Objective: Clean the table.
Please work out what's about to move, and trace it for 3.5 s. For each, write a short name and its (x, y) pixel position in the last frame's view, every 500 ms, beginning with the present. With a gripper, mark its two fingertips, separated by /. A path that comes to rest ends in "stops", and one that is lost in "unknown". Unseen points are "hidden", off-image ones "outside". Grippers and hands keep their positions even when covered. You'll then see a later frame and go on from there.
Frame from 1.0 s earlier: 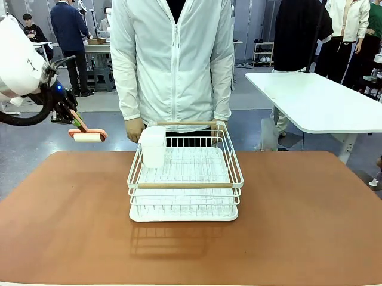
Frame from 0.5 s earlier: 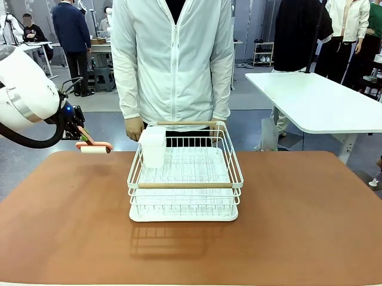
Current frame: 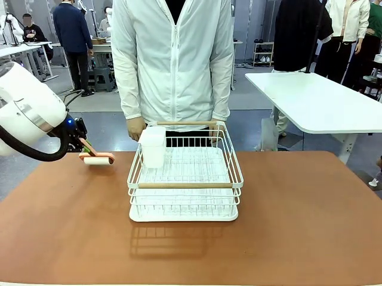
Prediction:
peach-handled lint roller: (93, 154) (90, 158) (89, 162) (91, 166) stops
robot's left gripper: (89, 145)/(87, 149) (87, 148)/(84, 156) (80, 150)/(73, 168) (68, 155)/(57, 177) (65, 146)/(51, 166) (64, 151)/(50, 171) stops

